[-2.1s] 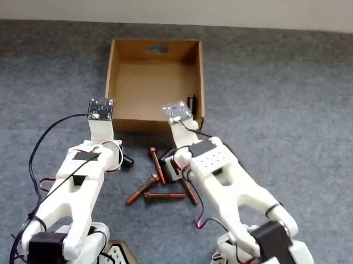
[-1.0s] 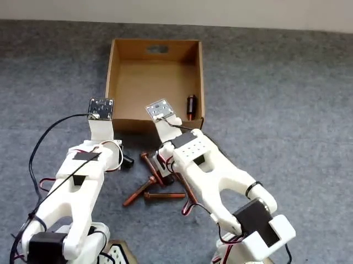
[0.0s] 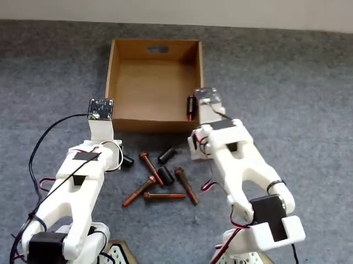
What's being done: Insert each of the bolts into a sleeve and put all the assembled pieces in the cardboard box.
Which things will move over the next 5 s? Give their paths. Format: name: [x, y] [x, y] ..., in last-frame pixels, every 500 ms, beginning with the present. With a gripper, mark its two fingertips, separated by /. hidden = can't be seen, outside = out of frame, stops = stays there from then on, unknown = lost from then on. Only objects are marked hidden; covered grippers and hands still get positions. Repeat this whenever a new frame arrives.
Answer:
right gripper: [201, 151]/[212, 148] [210, 161]/[220, 157] [218, 172]/[228, 165] [225, 184]/[227, 174] [224, 186]/[226, 175] [226, 184]/[232, 175] [229, 182]/[239, 175] [232, 174]/[242, 169] [231, 177]/[242, 171] [238, 170]/[250, 166] [241, 165]/[253, 163]

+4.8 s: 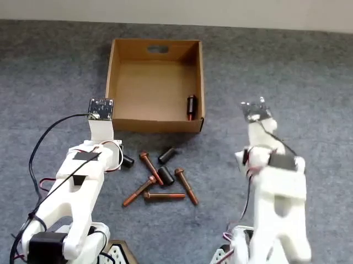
black sleeve: hidden hidden hidden [222, 169] [222, 169] [222, 169] [222, 171] [223, 167] [224, 154] [214, 136] hidden
copper bolt: [140, 191] [139, 192] [138, 193] [138, 194] [138, 194] [137, 193] [135, 190] hidden hidden [188, 84] [204, 95]
left gripper: [106, 164]/[116, 164] [117, 169]/[127, 171] [127, 173]/[139, 179] [138, 178]/[150, 186] [140, 181]/[149, 189] [141, 183]/[148, 190] [139, 179]/[146, 185] [135, 170]/[143, 175] [142, 150]/[152, 155] [170, 101]/[183, 105] [198, 93]/[212, 97]
right gripper: [245, 165]/[257, 162] [235, 166]/[248, 164] [225, 167]/[238, 166] [216, 168]/[229, 167] [216, 168]/[229, 167] [216, 169]/[229, 168] [215, 171]/[228, 170] [216, 167]/[230, 166] [216, 151]/[231, 150] [207, 133]/[222, 130] [203, 125]/[218, 122]

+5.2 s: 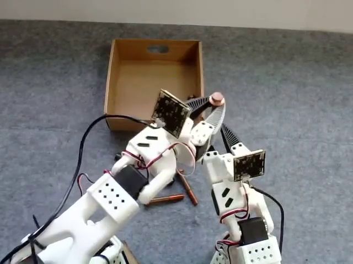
black sleeve: hidden hidden hidden hidden [206, 133] [206, 137] [206, 137] [206, 138] [206, 140] [205, 136] [197, 100]
copper bolt: [216, 103] [212, 112] [211, 118] [209, 123] [207, 129] [206, 134] [206, 134] [206, 136] [206, 137] [205, 133] [196, 99]
left gripper: [210, 101]/[223, 105] [207, 109]/[220, 114] [174, 115]/[188, 119] [141, 120]/[156, 124] [108, 125]/[125, 129] [87, 175]/[99, 175] [85, 173]/[98, 174] [90, 174]/[102, 175] [94, 175]/[106, 176] stops
right gripper: [203, 125]/[218, 122] [202, 127]/[217, 123] [201, 127]/[216, 124] [200, 128]/[215, 125] [199, 129]/[215, 125] [199, 134]/[213, 132] [199, 134]/[213, 132] [199, 136]/[213, 134] [199, 138]/[213, 136] [197, 134]/[213, 132] [189, 100]/[204, 97]

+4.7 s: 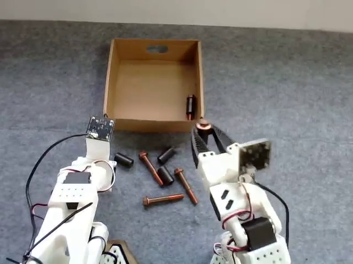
black sleeve: [204, 132] [192, 79] hidden hidden hidden [176, 106] [180, 106] stops
copper bolt: [204, 129] [191, 79] [178, 74] [177, 86] [176, 98] [176, 107] [180, 108] stops
left gripper: [97, 175]/[108, 177] [97, 175]/[108, 177] [97, 175]/[108, 177] [97, 175]/[108, 177] [97, 175]/[108, 177] [97, 175]/[108, 177] [97, 175]/[108, 177] [97, 175]/[108, 177] [82, 176]/[93, 175] [59, 179]/[69, 173] [49, 184]/[57, 176]
right gripper: [195, 130]/[212, 127] [184, 81]/[199, 78] [173, 74]/[185, 71] [172, 85]/[184, 83] [171, 96]/[182, 94] [170, 105]/[183, 103] [172, 95]/[188, 94] [184, 79]/[200, 78] [179, 117]/[194, 114] [155, 175]/[169, 167] [122, 168]/[134, 158]

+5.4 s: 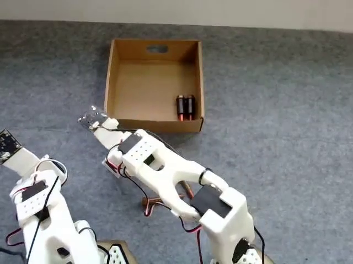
black sleeve: hidden hidden [207, 145] [228, 177] [229, 183] [228, 173] [227, 160] [223, 165] stops
left gripper: [49, 184]/[57, 176] [49, 184]/[57, 176] [52, 183]/[61, 174] [53, 182]/[62, 174] [53, 182]/[62, 174] [58, 180]/[68, 173] [88, 171]/[100, 170] [121, 172]/[136, 172] [128, 164]/[150, 161] [133, 161]/[152, 160] [140, 161]/[154, 160]
right gripper: [119, 167]/[129, 157] [126, 168]/[135, 160] [201, 145]/[212, 141] [222, 177]/[233, 174] [223, 182]/[234, 178] [222, 174]/[235, 170] [219, 161]/[234, 158] [215, 165]/[231, 163] stops

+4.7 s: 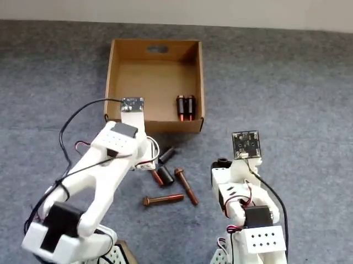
black sleeve: [223, 165] [223, 165] [223, 165] [223, 165] [223, 165] [223, 165] [210, 155] [193, 144] [183, 136] hidden hidden
copper bolt: [152, 168] [153, 168] [151, 167] [143, 168] [135, 169] [126, 171] [124, 147] [125, 116] [135, 99] [158, 101] [182, 104]
left gripper: [136, 161]/[152, 161] [142, 160]/[155, 159] [144, 160]/[154, 158] [139, 160]/[149, 160] [132, 160]/[141, 162] [125, 160]/[134, 164] [122, 138]/[133, 142] [121, 111]/[133, 114] [129, 95]/[143, 98] [153, 97]/[166, 101] [176, 100]/[189, 105]
right gripper: [215, 165]/[231, 163] [215, 165]/[231, 163] [215, 165]/[231, 163] [215, 165]/[231, 163] [215, 165]/[231, 163] [215, 165]/[231, 163] [201, 155]/[217, 153] [185, 144]/[200, 139] [175, 136]/[190, 131] [176, 136]/[192, 131] [178, 135]/[193, 130]

